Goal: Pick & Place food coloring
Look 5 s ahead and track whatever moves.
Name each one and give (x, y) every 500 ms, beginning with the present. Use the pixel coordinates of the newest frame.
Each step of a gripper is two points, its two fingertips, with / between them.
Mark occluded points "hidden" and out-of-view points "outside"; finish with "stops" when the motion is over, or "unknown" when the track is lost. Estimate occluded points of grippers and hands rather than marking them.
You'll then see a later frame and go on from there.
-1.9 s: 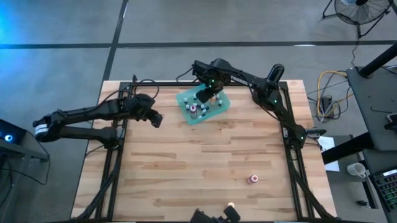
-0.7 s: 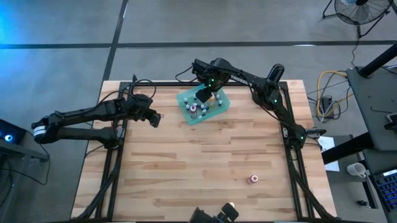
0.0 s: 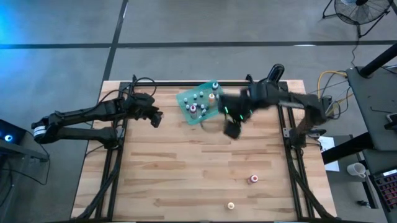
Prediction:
robot's right gripper: (230, 125)/(234, 117) (258, 164)/(262, 155) (262, 188)/(263, 177) (255, 187)/(255, 176) (254, 183)/(255, 173) (255, 182)/(255, 176) (253, 183)/(254, 176) (249, 180)/(250, 173) (248, 178)/(249, 173) (235, 136)/(237, 133) (218, 98)/(220, 96)

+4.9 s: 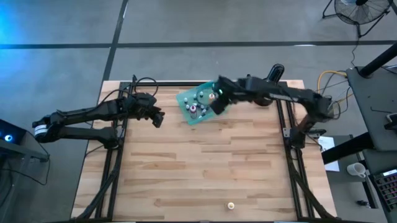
robot's right gripper: (220, 101)/(223, 98) (210, 103)/(213, 100) (209, 102)/(212, 100) (212, 109)/(215, 107) (212, 107)/(217, 103) (224, 115)/(228, 107) (242, 175)/(237, 166) (237, 212)/(233, 201) (232, 211)/(229, 200) (231, 208)/(229, 201) (229, 180)/(229, 176)

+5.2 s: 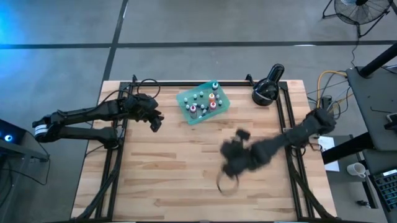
robot's left gripper: (161, 113)/(163, 117) (160, 113)/(163, 117) (159, 112)/(162, 115) (157, 109)/(161, 112) (156, 108)/(160, 110) (157, 107)/(160, 110) (158, 106)/(162, 109) (180, 92)/(181, 98) (179, 90)/(180, 94) (178, 93)/(179, 96) (179, 95)/(180, 97)
robot's right gripper: (225, 150)/(226, 146) (210, 92)/(212, 89) (200, 83)/(202, 81) (201, 90)/(201, 89) (200, 91)/(202, 89) (199, 100)/(203, 98) (199, 91)/(203, 88) (219, 88)/(222, 84) (219, 90)/(223, 86) (220, 93)/(223, 90) (220, 95)/(223, 92)

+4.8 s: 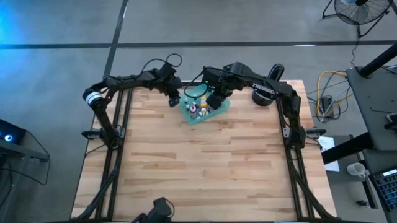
teal plastic tray: (203, 102) (203, 102) (203, 110) (204, 122) (203, 133) (203, 140) stops
pink food coloring bottle: (212, 107) (212, 107) (213, 115) (213, 126) (212, 140) (211, 149) stops
yellow food coloring bottle: (203, 104) (203, 104) (203, 111) (204, 122) (203, 134) (203, 142) stops
purple food coloring bottle: (193, 111) (193, 111) (193, 118) (194, 130) (191, 142) (190, 149) stops
orange food coloring bottle: hidden hidden hidden (214, 118) (214, 132) (213, 140) (213, 140) (213, 140) (213, 140) (213, 140) hidden
robot's left gripper: (178, 94)/(180, 97) (179, 96)/(179, 97) (179, 103)/(179, 103) (179, 114)/(179, 114) (179, 126)/(179, 126) (181, 125)/(181, 125) (195, 112)/(197, 116) (196, 119)/(199, 123) (199, 126)/(204, 128) (203, 133)/(209, 135) (199, 138)/(205, 140)
robot's right gripper: (221, 95)/(223, 92) (221, 92)/(223, 90) (221, 92)/(223, 90) (223, 97)/(224, 95) (227, 102)/(228, 100) (230, 108)/(232, 106) (238, 104)/(239, 102) (248, 103)/(249, 101) (253, 107)/(255, 105) (255, 104)/(256, 102) (253, 101)/(255, 99)

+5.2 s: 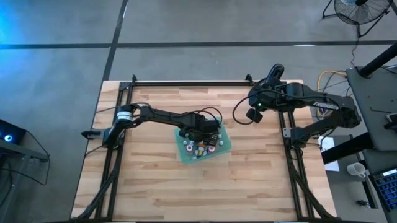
yellow food coloring bottle: (203, 142) (200, 142) (199, 141) (198, 140) hidden (194, 99) (213, 78) (217, 62) (218, 65) stops
robot's left gripper: (199, 139)/(205, 141) (197, 137)/(203, 139) (198, 137)/(202, 138) (198, 134)/(201, 135) (192, 110)/(195, 110) (189, 98)/(192, 97) (215, 77)/(217, 76) (218, 59)/(217, 59) (219, 62)/(218, 62) (219, 63)/(219, 63) (220, 66)/(220, 66)
robot's right gripper: (254, 99)/(255, 97) (254, 97)/(256, 94) (254, 96)/(256, 94) (254, 96)/(256, 94) (251, 98)/(252, 96) (238, 103)/(239, 101) (237, 89)/(238, 88) (232, 83)/(231, 82) (224, 81)/(223, 81) (221, 79)/(221, 78) (219, 76)/(220, 75)

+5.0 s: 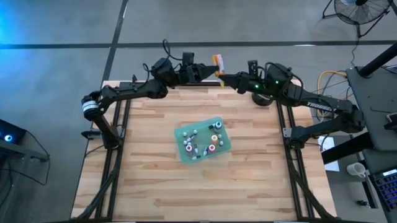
yellow food coloring bottle: (219, 68) (219, 67) (219, 67) (221, 70) (222, 87) (217, 108) (211, 114) (213, 126) (221, 142) (244, 161) (265, 169)
robot's left gripper: (220, 66)/(220, 66) (220, 64)/(219, 65) (220, 65)/(220, 65) (222, 72)/(222, 73) (196, 98)/(200, 104) (160, 97)/(168, 101) (151, 122)/(158, 124) (147, 126)/(154, 131) (143, 127)/(149, 132) (151, 129)/(156, 135) (152, 131)/(156, 137)
robot's right gripper: (219, 76)/(220, 75) (218, 78)/(219, 78) (218, 79)/(219, 78) (225, 77)/(225, 76) (226, 98)/(227, 98) (225, 114)/(227, 112) (217, 118)/(219, 116) (209, 118)/(211, 116) (211, 127)/(214, 126) (249, 164)/(252, 163) (271, 179)/(275, 177)

